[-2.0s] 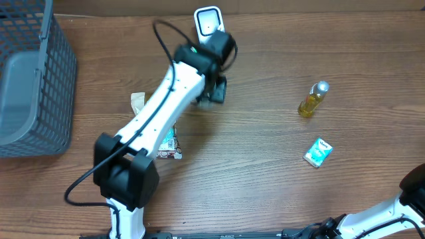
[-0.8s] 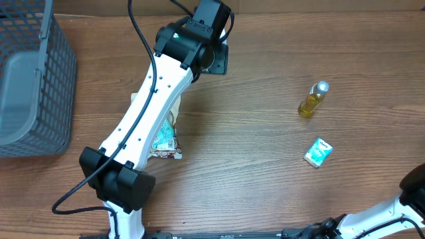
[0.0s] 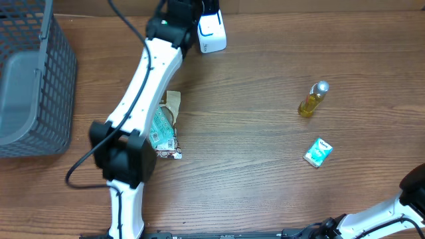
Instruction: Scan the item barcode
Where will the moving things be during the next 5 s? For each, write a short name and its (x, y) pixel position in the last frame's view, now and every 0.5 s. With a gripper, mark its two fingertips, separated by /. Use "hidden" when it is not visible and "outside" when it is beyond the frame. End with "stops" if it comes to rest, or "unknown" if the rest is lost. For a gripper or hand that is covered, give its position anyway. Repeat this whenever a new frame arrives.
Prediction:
green-lidded jar: hidden hidden hidden (211, 5) (212, 3) (214, 7) hidden (274, 114) (284, 133) (286, 136) (287, 139)
robot's left gripper: outside outside outside (201, 3)/(219, 0) outside (203, 12)/(221, 11) (214, 57)/(235, 59) (253, 107)/(274, 109) (275, 133)/(295, 137) (278, 135)/(298, 140) (277, 136)/(297, 140)

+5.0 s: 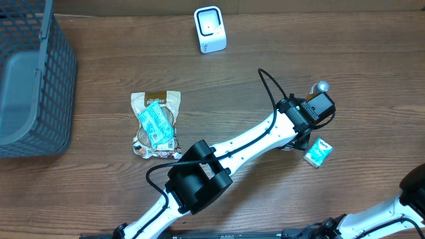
green-lidded jar: (287, 139) (287, 139) (286, 141) (286, 141) (286, 141) (290, 139) (301, 135) (308, 131) stops
robot's left gripper: (277, 136)/(297, 140) (275, 135)/(300, 142) (273, 133)/(303, 145) (267, 114)/(270, 115) (240, 146)/(240, 146) (267, 155)/(267, 155) (291, 139)/(291, 139) (291, 143)/(291, 143) (218, 100)/(218, 100) (131, 92)/(140, 88) (134, 116)/(145, 111)

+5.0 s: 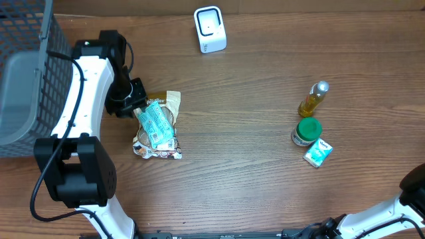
teal packet: (155, 124) (155, 124) (155, 124) (155, 124) (155, 124) (155, 124) (156, 124) (157, 114) (156, 110) (155, 125) (155, 121)
brown and beige snack pouch: (157, 125) (157, 125) (157, 125) (157, 125) (157, 125) (157, 125) (157, 123) (158, 111) (155, 108) (152, 124) (151, 127)
robot's left gripper: (134, 116)/(145, 111) (148, 112)/(158, 106) (161, 109)/(165, 106) (160, 112)/(173, 107) (159, 113)/(172, 107) (157, 118)/(172, 113) (158, 127)/(165, 125) (159, 116)/(160, 116) (156, 109)/(157, 109) (152, 126)/(158, 125) (155, 125)/(156, 125)

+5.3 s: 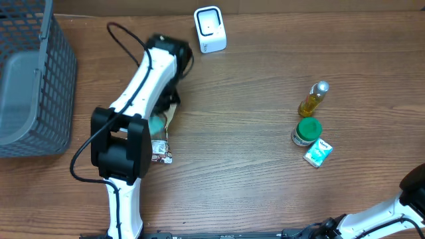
teal packet: (155, 115) (180, 117) (205, 118) (216, 120) (218, 122) stops
robot's left gripper: (151, 113)/(151, 113) (177, 96)/(177, 95) (207, 111)/(207, 111) (220, 121)/(221, 122) (220, 122)/(222, 123) (221, 122)/(223, 123) (209, 118)/(235, 134) (199, 85)/(232, 97) (174, 84)/(206, 86) (181, 104)/(206, 106) (194, 124)/(207, 125)

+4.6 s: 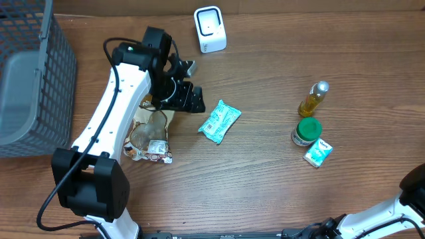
robot's left gripper: (182, 109)/(203, 110) (199, 126)/(210, 128) (207, 127)/(218, 129) (208, 128)/(219, 130) (208, 129)/(218, 131) (206, 133)/(217, 136) (201, 129)/(221, 134) (201, 129)/(220, 134) (200, 132)/(220, 138) (205, 109)/(231, 116) (211, 103)/(230, 108)

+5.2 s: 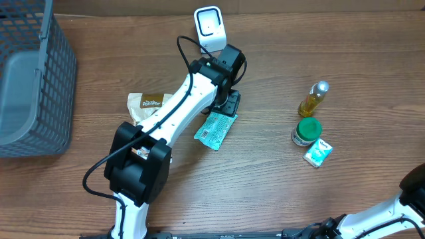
teal packet: (216, 128) (215, 126) (216, 127) (216, 127) (216, 127) (216, 127) (216, 127) (216, 127) (218, 126) (219, 122) (216, 118)
robot's left gripper: (210, 105)/(230, 110) (212, 116)/(232, 121) (215, 101)/(240, 108) (229, 113)/(240, 116) (240, 123)/(241, 123) (252, 137)/(253, 138) (245, 152)/(245, 152) (243, 154)/(243, 154) (232, 152)/(232, 152) (215, 145)/(216, 145) (189, 114)/(189, 114)

